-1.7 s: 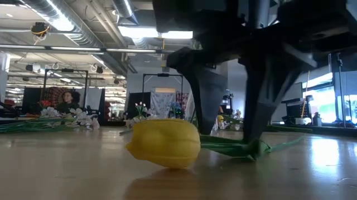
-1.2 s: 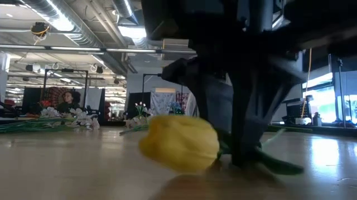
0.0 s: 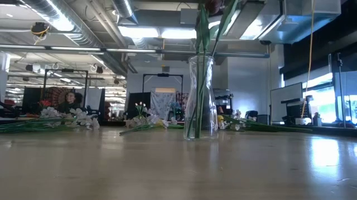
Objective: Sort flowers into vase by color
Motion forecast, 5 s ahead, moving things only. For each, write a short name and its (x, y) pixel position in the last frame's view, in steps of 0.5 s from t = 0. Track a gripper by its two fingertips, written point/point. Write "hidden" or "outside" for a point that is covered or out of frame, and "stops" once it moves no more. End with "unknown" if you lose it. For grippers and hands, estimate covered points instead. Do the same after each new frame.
robot's right gripper: outside outside outside outside outside outside outside outside outside outside outside/(240, 6)

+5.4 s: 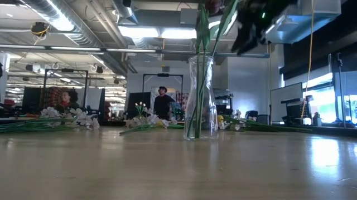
yellow tulip: (245, 123) (245, 123) (245, 123) (243, 119) (228, 69) (234, 31) hidden hidden hidden hidden hidden
robot's right gripper: (232, 51)/(238, 55) (222, 103)/(226, 103) (222, 125)/(226, 124) (219, 122)/(219, 122) (207, 60)/(207, 60) outside outside outside outside stops

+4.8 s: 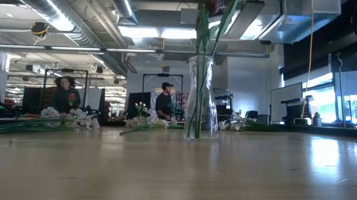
robot's left gripper: outside outside outside outside outside outside (162, 3)/outside (156, 23)/(161, 15) (135, 9)/outside outside (127, 5)/outside
robot's right gripper: outside outside outside outside outside outside outside outside (221, 41)/(223, 43) (213, 91)/(211, 91) (199, 122)/(200, 122)

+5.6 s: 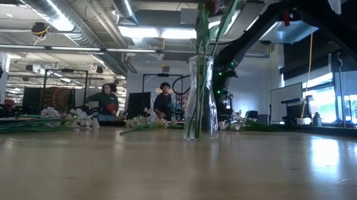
yellow tulip: (178, 126) (180, 86) (187, 44) hidden hidden hidden hidden hidden hidden hidden hidden
robot's right gripper: (207, 134)/(206, 133) (204, 117)/(204, 116) (199, 46)/(199, 46) outside outside outside outside outside outside outside outside

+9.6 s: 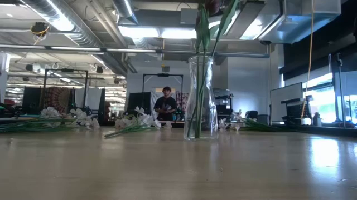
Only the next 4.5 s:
yellow tulip: hidden hidden (318, 143) (318, 143) (318, 143) (318, 143) (318, 143) (318, 143) (337, 143) hidden
robot's left gripper: outside (173, 8)/outside outside outside outside outside outside outside outside outside
robot's right gripper: outside outside outside outside outside (340, 48)/(308, 33) outside/(346, 106) outside outside outside

